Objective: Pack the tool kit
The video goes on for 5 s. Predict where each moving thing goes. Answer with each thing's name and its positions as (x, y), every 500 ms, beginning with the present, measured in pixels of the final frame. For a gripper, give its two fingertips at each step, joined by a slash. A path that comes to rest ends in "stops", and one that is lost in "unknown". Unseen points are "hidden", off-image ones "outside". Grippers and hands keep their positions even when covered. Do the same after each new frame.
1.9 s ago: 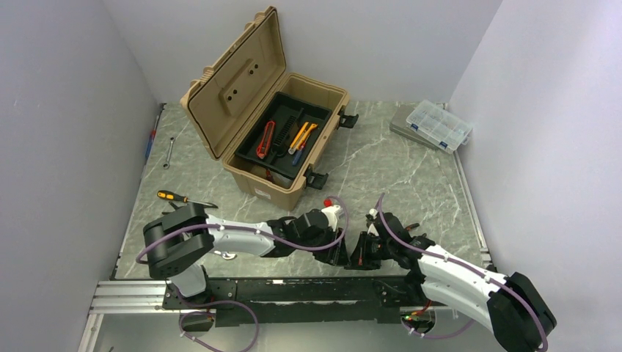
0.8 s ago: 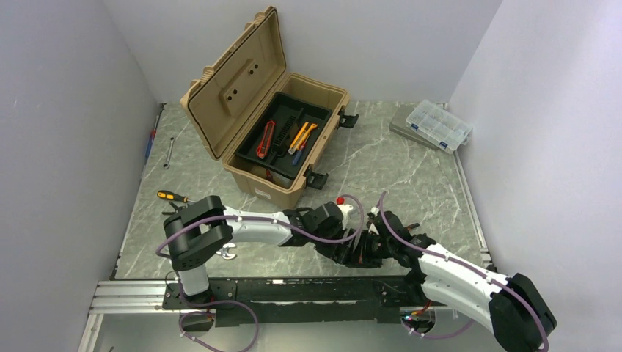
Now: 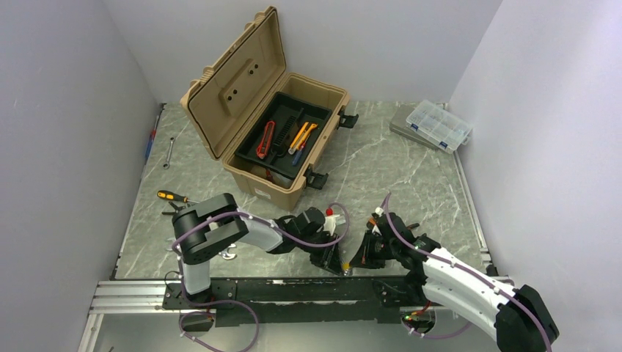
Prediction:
silver hex key set in yellow holder: (347, 267) (347, 267) (348, 266) (348, 263) (349, 261) (350, 262) (345, 243) (311, 165) hidden hidden (271, 141)
robot's left gripper: (340, 273)/(344, 274) (341, 269)/(349, 271) (337, 256)/(348, 259) (343, 260)/(348, 262) (346, 258)/(346, 258) (348, 259)/(348, 259) (341, 243)/(342, 243) (313, 168)/(313, 168) (266, 122)/(266, 122) (252, 127)/(272, 132) (251, 161)/(278, 175)
robot's right gripper: (351, 264)/(351, 264) (351, 260)/(352, 261) (357, 260)/(357, 261) (355, 262)/(355, 262) (354, 264)/(354, 264) (360, 260)/(360, 260) (368, 253)/(368, 253) (367, 253)/(368, 253) (366, 247)/(367, 247) (364, 234)/(381, 241) (377, 217)/(404, 230)

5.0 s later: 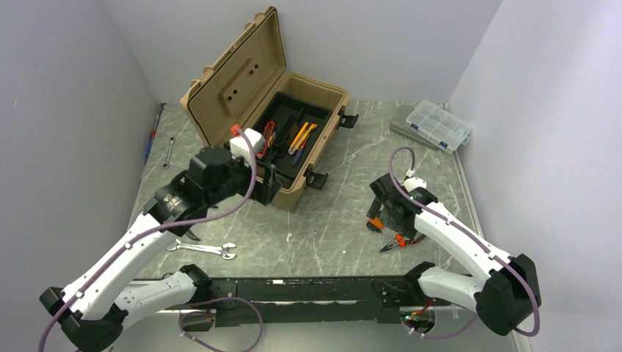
black hex key set in orange holder: (377, 222) (377, 222) (377, 222) (377, 222) (377, 222) (377, 222) (376, 212) (349, 182) (300, 135) (294, 141) hidden
robot's left gripper: (256, 169)/(282, 184) (281, 198)/(302, 217) (262, 198)/(285, 217) (263, 201)/(285, 221) (261, 200)/(283, 219) (259, 199)/(282, 218) (258, 200)/(281, 220) (258, 200)/(281, 219) (241, 200)/(268, 215) (224, 199)/(253, 213) (205, 175)/(238, 186)
robot's right gripper: (378, 216)/(404, 231) (401, 225)/(421, 246) (400, 225)/(417, 246) (382, 200)/(401, 216) (372, 211)/(392, 225) (372, 216)/(387, 227) (374, 214)/(385, 223) (359, 168)/(370, 177) (295, 121)/(307, 129) (288, 122)/(308, 133) (316, 113)/(337, 123)

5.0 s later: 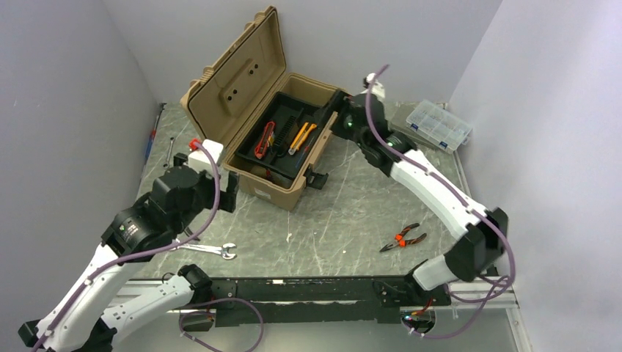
tan toolbox with hinged lid: (267, 119) (267, 119) (267, 119) (267, 119) (267, 119) (273, 121) (287, 136) stops
robot's left gripper: (205, 174)/(238, 185) (193, 126)/(231, 136) (168, 76)/(208, 80) (154, 84)/(174, 71) (192, 92)/(192, 92) (223, 97)/(223, 97) (249, 125)/(249, 125) (230, 123)/(252, 124) (233, 137)/(257, 136) (234, 137)/(261, 142) (265, 141)/(290, 157)
robot's right gripper: (317, 113)/(338, 123) (339, 134)/(359, 143) (340, 139)/(360, 146) (336, 158)/(352, 163) (336, 175)/(337, 175) (323, 167)/(323, 167) (311, 163)/(311, 163) (322, 173)/(322, 173) (325, 183)/(328, 185) (322, 185)/(325, 186) (340, 183)/(344, 184)

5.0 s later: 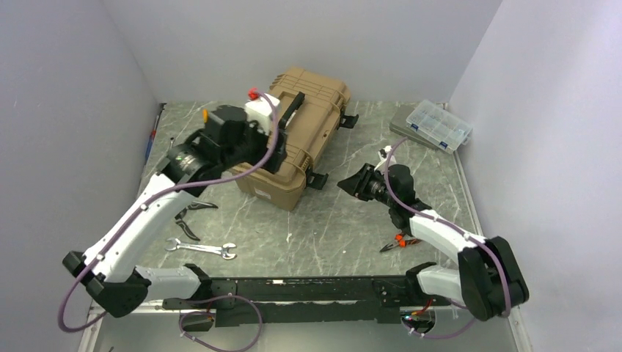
robot's left gripper: (261, 140)/(287, 155) (317, 163)/(333, 177) (319, 175)/(331, 186) (321, 181)/(325, 185) (323, 180)/(324, 181) (312, 177)/(313, 178) (311, 177)/(312, 177) (304, 175)/(308, 176) (294, 143)/(314, 154) (277, 138)/(300, 152) (283, 147)/(307, 163)
robot's right gripper: (339, 183)/(343, 184) (356, 186)/(362, 188) (359, 190)/(365, 193) (358, 191)/(364, 194) (350, 191)/(357, 194) (332, 189)/(342, 194) (312, 188)/(312, 188) (296, 181)/(296, 181) stops

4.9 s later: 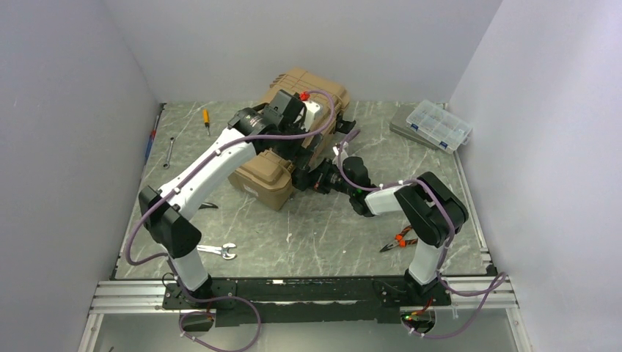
robot's left gripper: (283, 147)/(307, 163) (278, 145)/(302, 157) (277, 145)/(301, 159) (277, 145)/(297, 157) (277, 146)/(297, 161) (272, 146)/(296, 163) (260, 136)/(286, 153) (271, 153)/(293, 170) stops

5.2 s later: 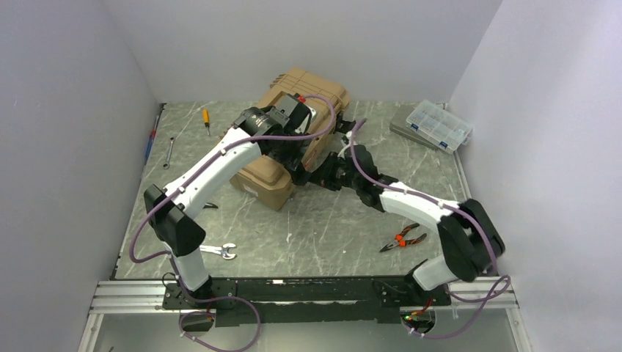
robot's right gripper: (307, 177)/(310, 178) (315, 157)/(315, 157) (307, 174)/(307, 175) (310, 180)/(311, 180) (320, 182)/(321, 182) (308, 176)/(309, 176) (305, 172)/(305, 172) (308, 173)/(309, 173) (316, 171)/(316, 172) (303, 192)/(303, 192) (304, 188)/(304, 188)

